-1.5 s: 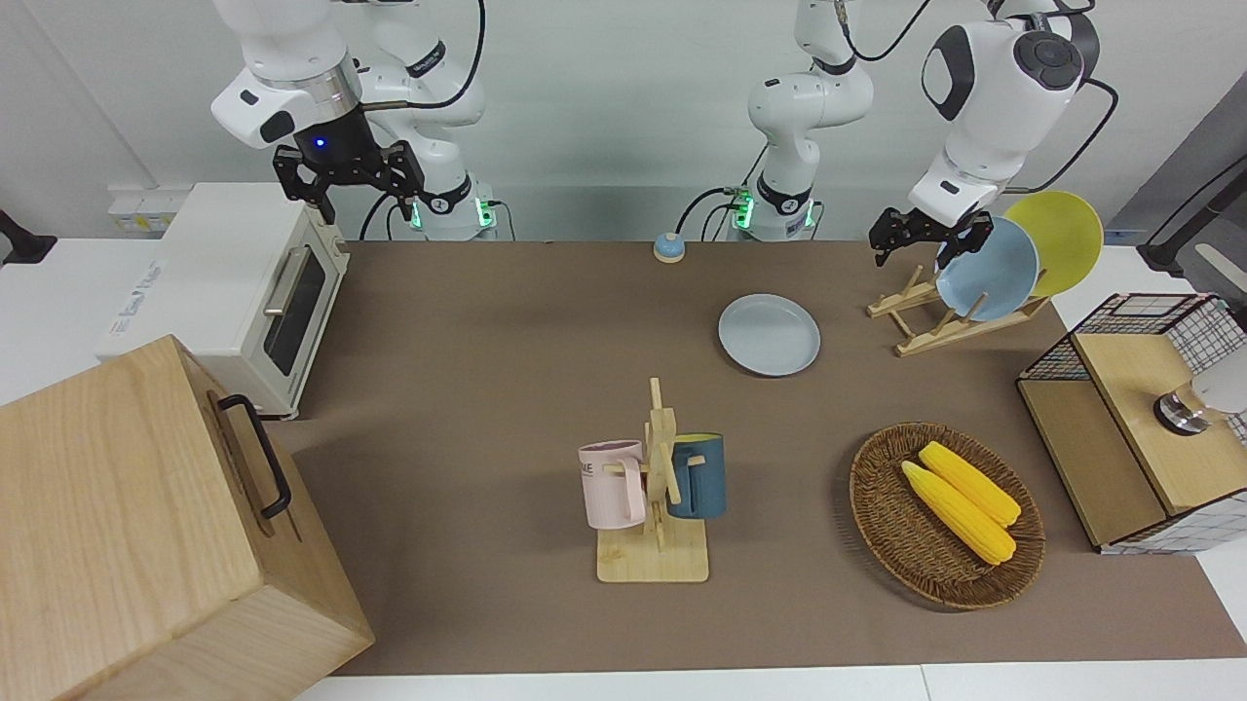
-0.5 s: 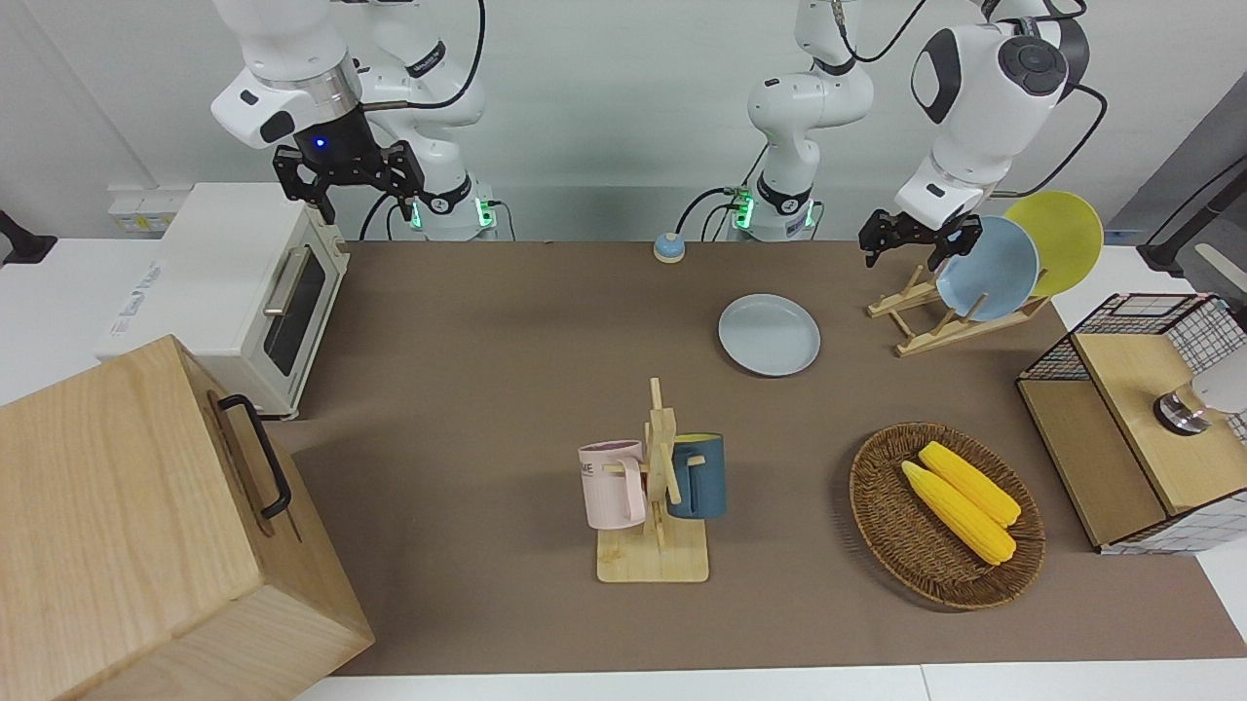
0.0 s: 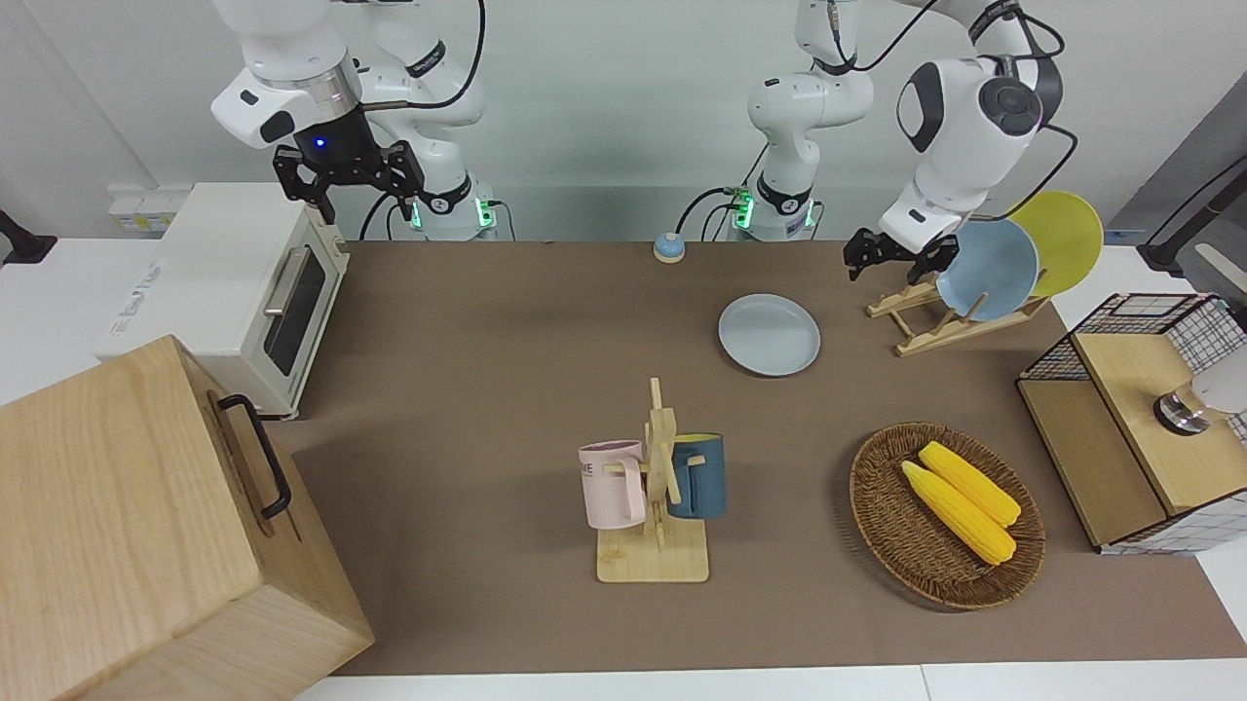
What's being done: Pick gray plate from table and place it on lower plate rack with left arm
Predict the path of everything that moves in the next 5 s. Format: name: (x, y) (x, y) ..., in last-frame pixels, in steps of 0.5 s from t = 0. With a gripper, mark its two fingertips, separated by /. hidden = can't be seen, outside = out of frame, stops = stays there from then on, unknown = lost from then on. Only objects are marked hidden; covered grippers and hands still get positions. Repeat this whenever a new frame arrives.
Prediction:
gray plate: (770, 335) (770, 335) (770, 335) (770, 335) (770, 335) (769, 335) (765, 335) (769, 331) (783, 318) (802, 300) (821, 284)
robot's left gripper: (854, 275)/(908, 279) (835, 294)/(885, 296) (809, 312)/(855, 314) (784, 329)/(828, 330) (782, 336)/(825, 336) (799, 342)/(807, 342) (803, 341)/(803, 341) (815, 329)/(815, 329) (822, 322)/(822, 322) (848, 297)/(848, 297) (865, 279)/(865, 279)

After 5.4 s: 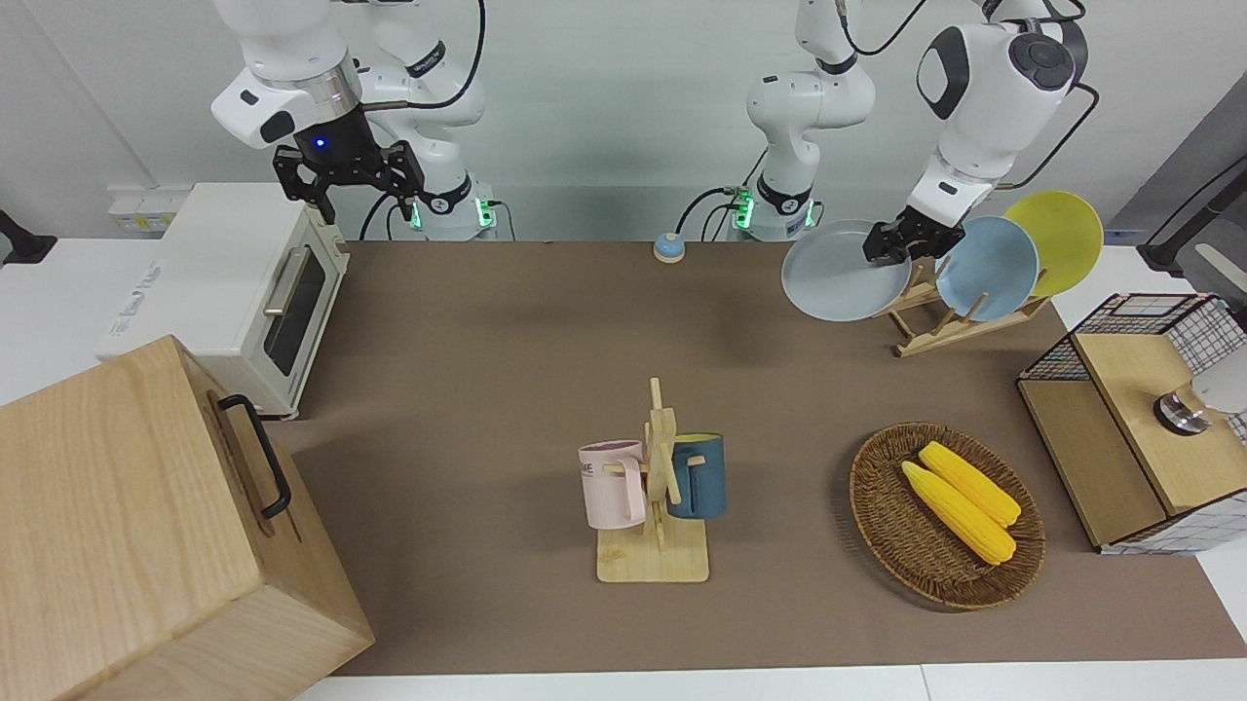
gray plate: (846, 271) (881, 260) (917, 249) (925, 247) (932, 254) (940, 263) (944, 269) (942, 273) (933, 285) (930, 291) (928, 294)
robot's left gripper: (896, 265)/(896, 265) (938, 250)/(938, 250) (970, 228)/(970, 228) (975, 220)/(975, 220) (980, 220)/(980, 220) (994, 225)/(994, 225) (987, 229)/(987, 229) (987, 233)/(987, 233) (980, 246)/(980, 246) (978, 255)/(978, 255) (977, 267)/(978, 266)

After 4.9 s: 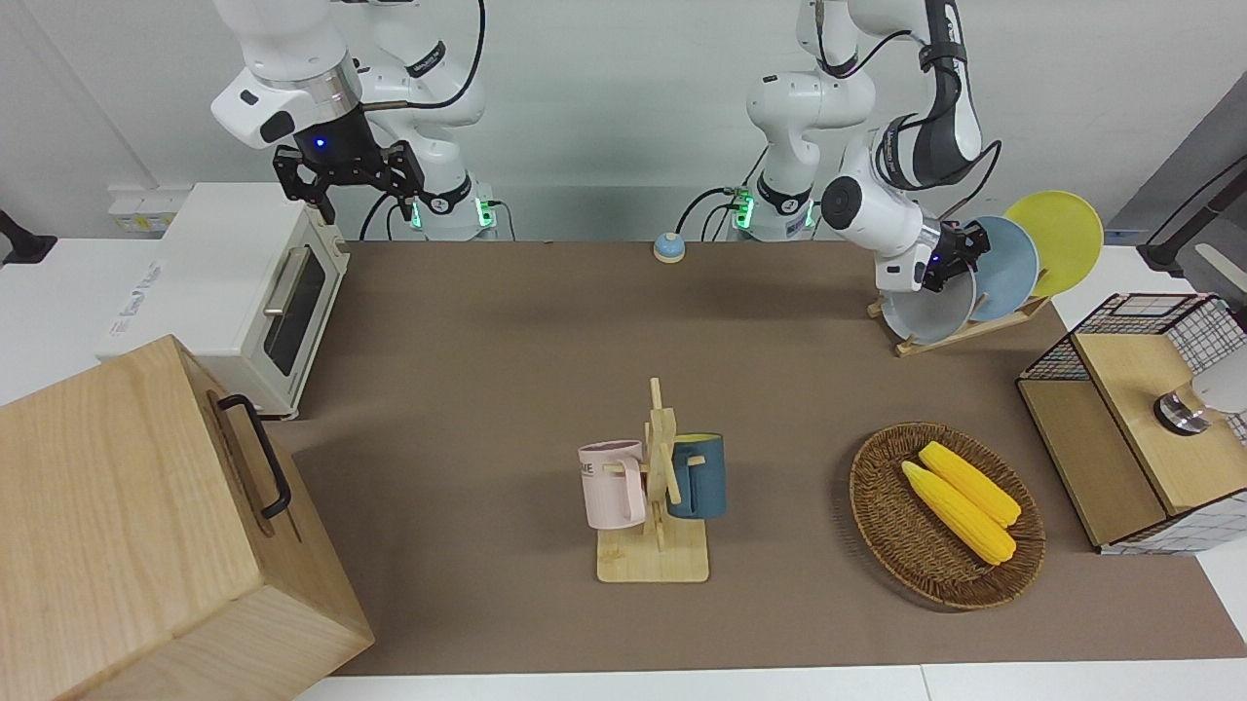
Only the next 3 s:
robot's left gripper: (977, 265)/(977, 265) (969, 275)/(989, 259) (952, 288)/(997, 254) (933, 292)/(981, 261) (903, 291)/(953, 265) (872, 256)/(927, 244) (857, 249)/(914, 250)

